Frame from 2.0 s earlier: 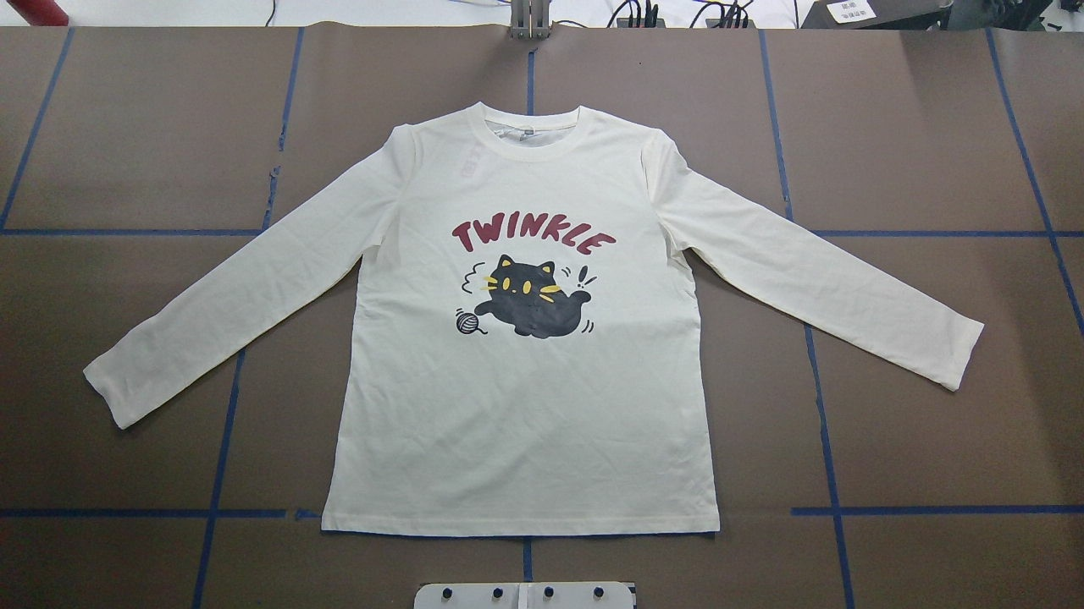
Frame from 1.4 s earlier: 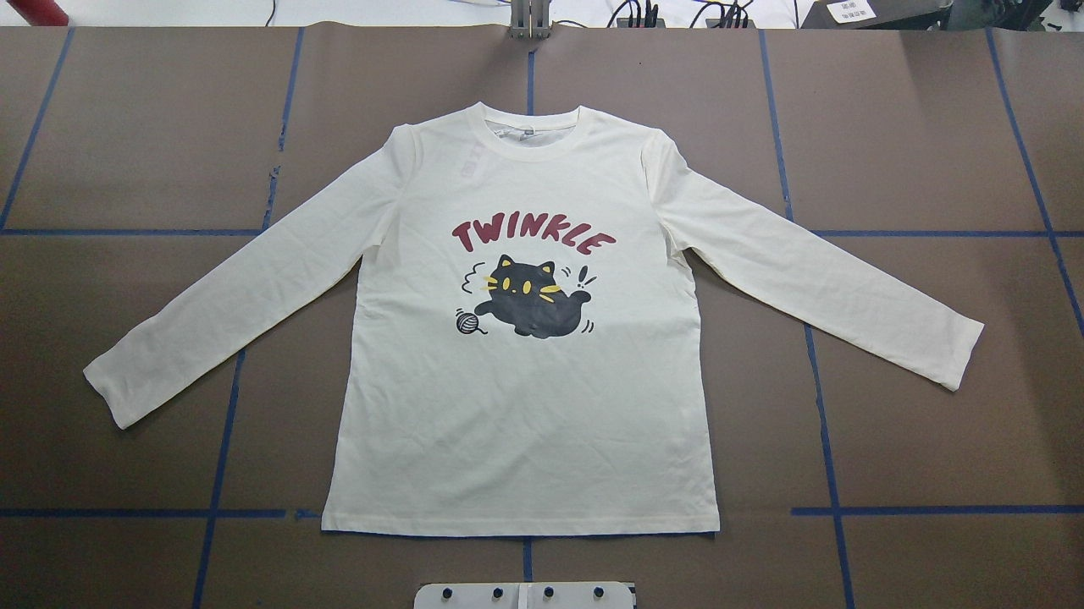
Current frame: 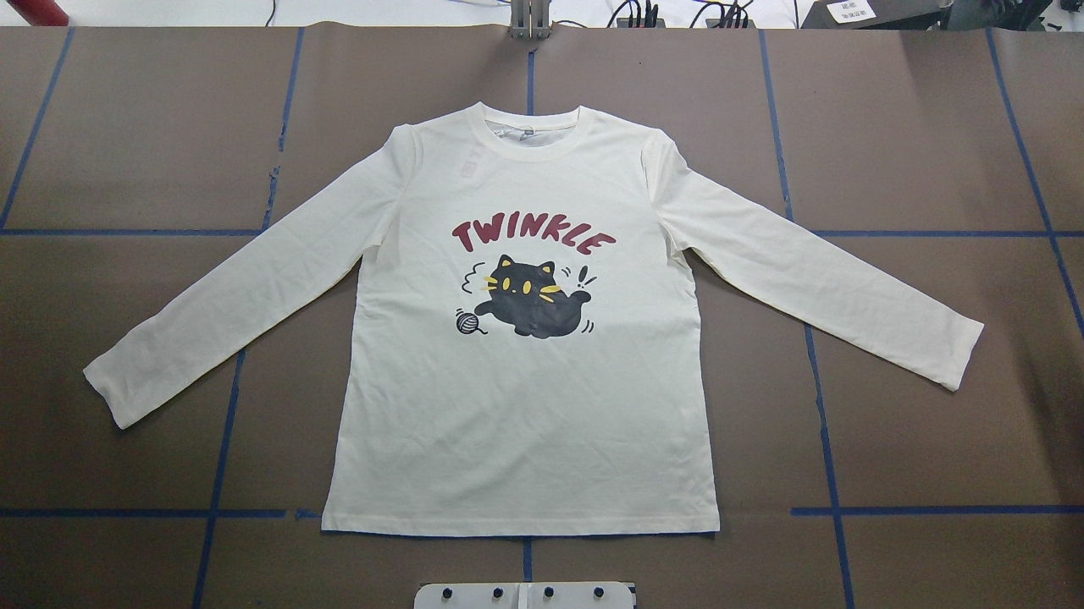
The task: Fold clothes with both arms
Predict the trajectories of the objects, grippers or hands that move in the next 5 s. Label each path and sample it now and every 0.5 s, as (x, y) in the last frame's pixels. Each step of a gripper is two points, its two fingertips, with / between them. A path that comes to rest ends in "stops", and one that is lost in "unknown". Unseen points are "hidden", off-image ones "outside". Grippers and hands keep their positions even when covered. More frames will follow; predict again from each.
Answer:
white long-sleeve cat shirt: (525, 318) (525, 318) (525, 318) (525, 318) (525, 318) (525, 318) (525, 318) (525, 318) (524, 318) (516, 316) (500, 315)
robot's right gripper: outside (1022, 281)/(1070, 283) (976, 324)/(1011, 325) (968, 328)/(999, 328) (966, 327)/(995, 327) (967, 327)/(995, 327) (969, 328)/(989, 328) (970, 323)/(970, 323) (952, 303)/(952, 303) (856, 223)/(856, 223) (699, 112)/(699, 112)

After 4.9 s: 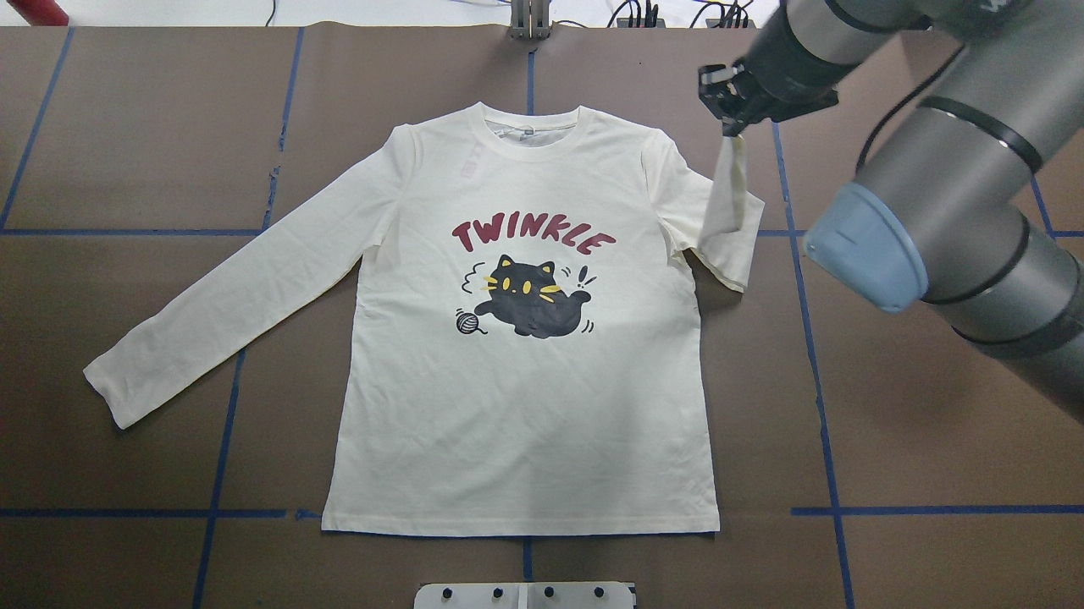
robot's left gripper: outside outside outside outside outside outside outside (13, 207)/(50, 256) (64, 296)/(103, 345) (104, 354)/(140, 404) (111, 373)/(145, 423)
robot's right gripper: (722, 128)/(722, 128) (537, 91)/(537, 91) (412, 160)/(412, 160) (378, 174)/(391, 178) (349, 137)/(406, 157) (429, 60)/(501, 81) (627, 38)/(701, 44) (822, 77)/(892, 65) (975, 123)/(1042, 108) (1023, 138)/outside (1027, 141)/outside

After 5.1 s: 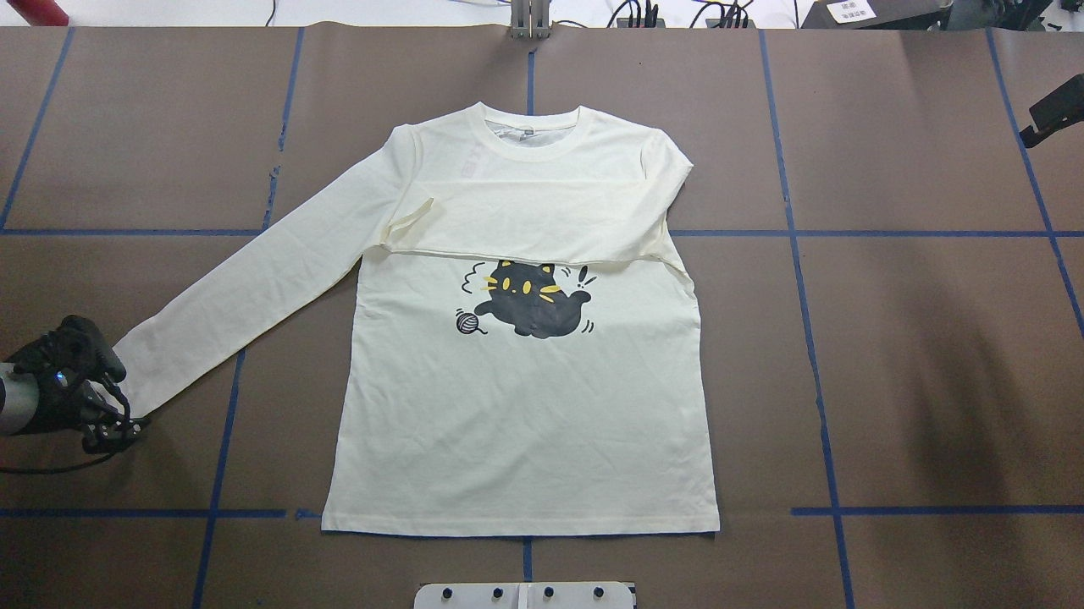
white long-sleeve cat shirt: (486, 321) (486, 321) (486, 321) (486, 321) (488, 321) (495, 319) (506, 318) (517, 319) (524, 320) stops
robot's left gripper: (110, 374)/(144, 424) (98, 384)/(130, 433) (105, 394)/(132, 436) (119, 407)/(129, 423) (131, 387)/(132, 388) (152, 260)/(153, 262) (248, 156)/(250, 157) (404, 60)/(406, 61) (563, 87)/(564, 88) (599, 162)/(600, 163) (611, 191)/(613, 192)

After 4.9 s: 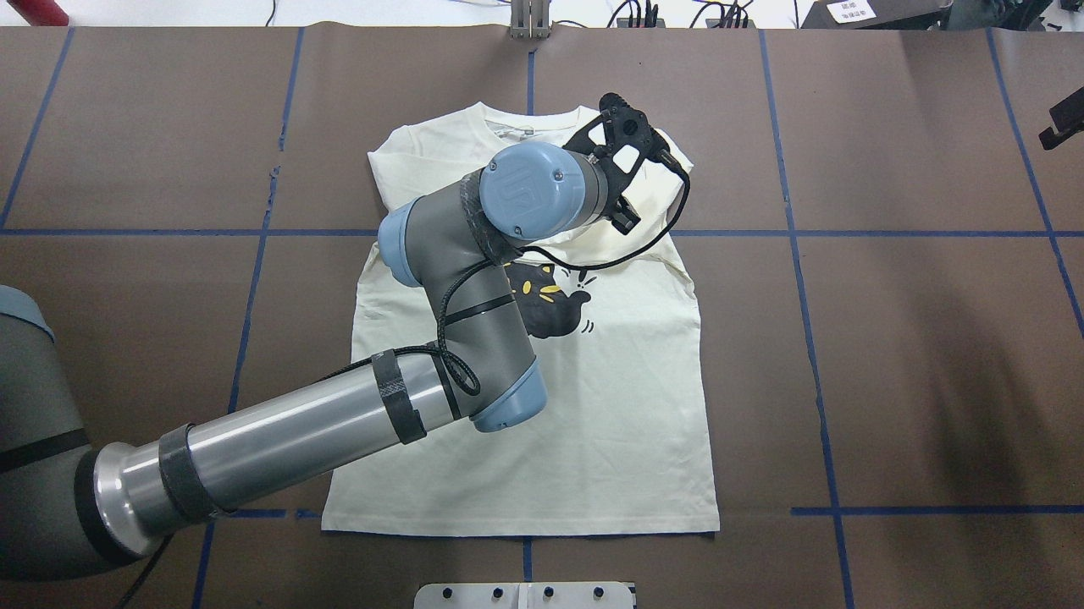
robot's left gripper: (610, 189)/(612, 190) (638, 214)/(639, 216) (648, 212)/(683, 231) (625, 192)/(687, 213) (519, 131)/(576, 160) (377, 68)/(427, 109) (351, 52)/(401, 95) (341, 55)/(392, 99) (338, 57)/(388, 101) stops
robot's right gripper: (1047, 143)/outside (1047, 144)/outside (1045, 143)/outside (1014, 143)/(1080, 133) (890, 144)/(954, 139) (747, 176)/(812, 169) (672, 238)/(721, 223) (640, 254)/(675, 241) (638, 268)/(664, 257) (662, 253)/(663, 253) (690, 248)/(692, 247)

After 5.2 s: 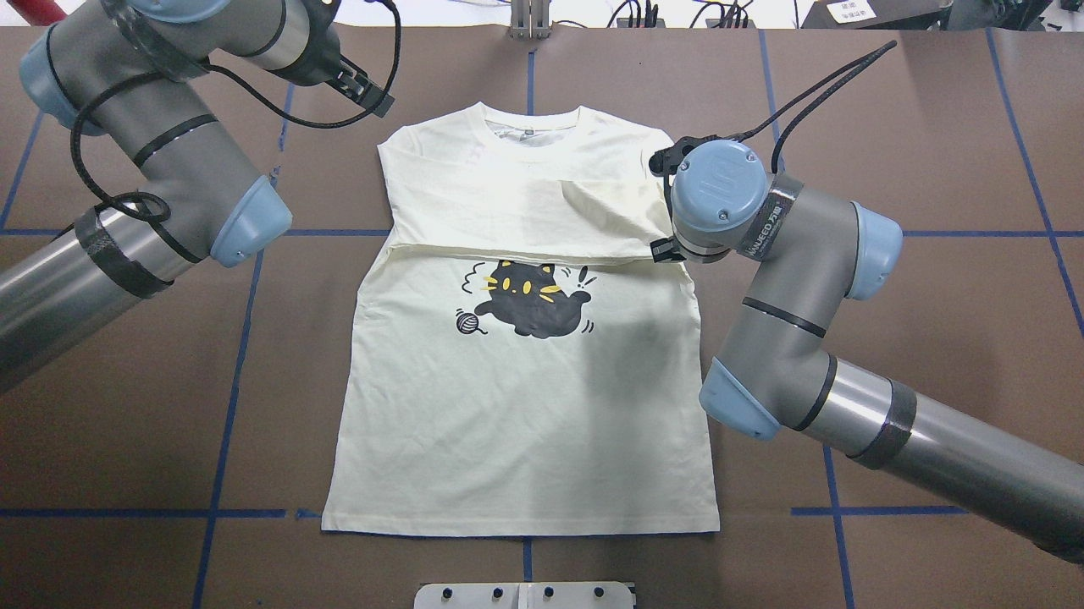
robot's left gripper: (333, 62)/(385, 105) (330, 67)/(382, 109) (315, 121)/(372, 153) (311, 231)/(369, 249) (331, 355)/(375, 361) (325, 456)/(366, 462) (319, 495)/(354, 500) (323, 514)/(354, 519) (336, 521)/(349, 523) (342, 520)/(343, 520) (349, 517)/(350, 517)
robot's right gripper: (695, 254)/(702, 253) (676, 242)/(722, 237) (662, 232)/(729, 239) (657, 287)/(719, 313) (680, 373)/(741, 404) (686, 392)/(748, 424) (686, 392)/(748, 425) (686, 393)/(748, 425) (686, 393)/(748, 426) (686, 396)/(748, 428) (703, 437)/(766, 467)

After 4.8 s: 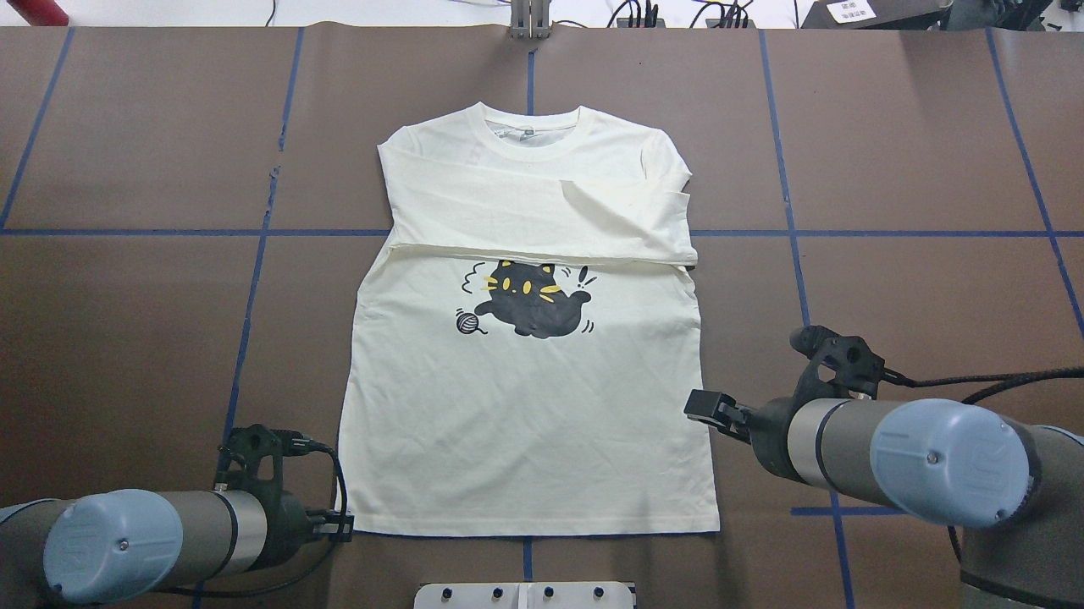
white long-sleeve cat shirt: (528, 326) (528, 326) (528, 326) (528, 326) (528, 326) (529, 327) (532, 361) (535, 385) (537, 332) (537, 289) (538, 284)
robot's left gripper: (345, 518)/(346, 519) (351, 509)/(352, 509) (352, 495)/(353, 495) (351, 491)/(353, 491) (351, 489)/(352, 489) (351, 489)/(353, 489) (318, 528)/(319, 528) (287, 537)/(289, 538) (320, 384)/(322, 385) (338, 246)/(340, 246) (376, 188)/(378, 188)
robot's right gripper: (693, 412)/(756, 443) (714, 476)/(774, 504) (705, 510)/(751, 531) (697, 511)/(735, 528) (706, 518)/(712, 520) (713, 513)/(714, 514) (748, 526)/(750, 526) (781, 503)/(783, 504) (759, 380)/(761, 381) (759, 247)/(761, 248) (725, 217)/(726, 218)

